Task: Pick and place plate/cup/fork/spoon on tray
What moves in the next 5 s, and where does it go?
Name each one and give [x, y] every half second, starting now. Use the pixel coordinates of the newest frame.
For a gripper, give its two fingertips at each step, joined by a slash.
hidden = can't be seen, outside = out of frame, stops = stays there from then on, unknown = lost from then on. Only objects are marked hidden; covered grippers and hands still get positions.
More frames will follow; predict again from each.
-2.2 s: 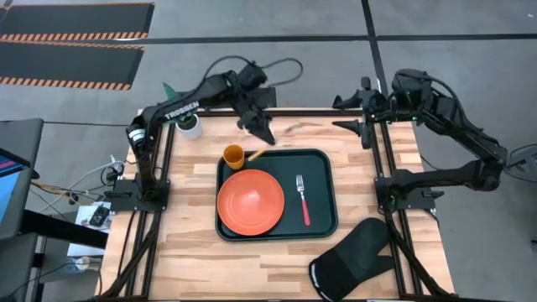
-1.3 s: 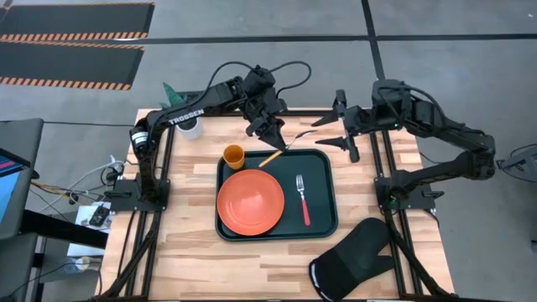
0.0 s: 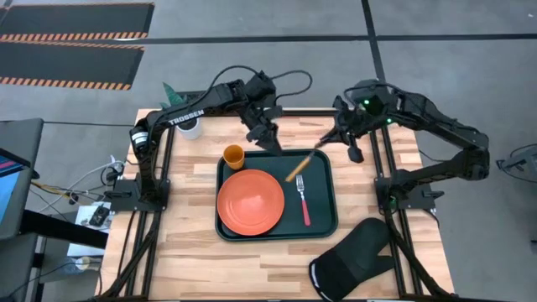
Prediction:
yellow-handled spoon: [305, 162] [317, 185] [319, 200] [313, 200] [313, 201] [313, 199] [313, 196] [313, 193] stops
robot's left gripper: [283, 153]/[281, 154] [264, 167]/[263, 170] [255, 166]/[253, 171] [249, 153]/[248, 160] [252, 148]/[251, 156] [253, 147]/[252, 155] [253, 147]/[252, 155] [253, 146]/[252, 154] [252, 148]/[251, 156] [252, 148]/[252, 157] [254, 151]/[254, 160]
robot's right gripper: [320, 142]/[320, 141] [324, 166]/[323, 166] [318, 181]/[318, 181] [313, 180]/[312, 180] [312, 180]/[312, 179] [314, 181]/[314, 180] [315, 178]/[314, 174] [314, 173]/[312, 166] [314, 168]/[314, 162] [319, 174]/[320, 169] [320, 167]/[322, 162]

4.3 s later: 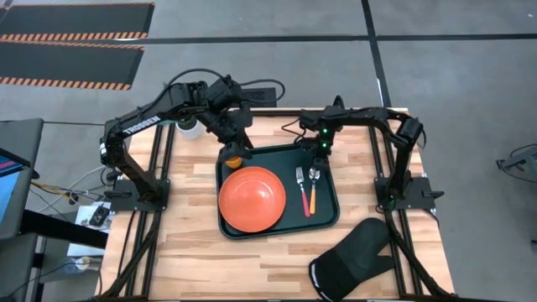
robot's left gripper: [252, 149]/[252, 157] [253, 149]/[252, 159] [259, 159]/[257, 170] [256, 158]/[255, 169] [211, 154]/[210, 161] [200, 159]/[200, 165] [209, 170]/[209, 176] [208, 162]/[208, 168] stops
robot's right gripper: [317, 171]/[317, 166] [320, 175]/[321, 170] [319, 157]/[320, 151] [329, 145]/[329, 138] [335, 142]/[334, 134] [333, 144]/[332, 137] [334, 148]/[334, 141] [357, 151]/[351, 144] [352, 148]/[349, 141] [338, 158]/[339, 151] [334, 162]/[335, 156]

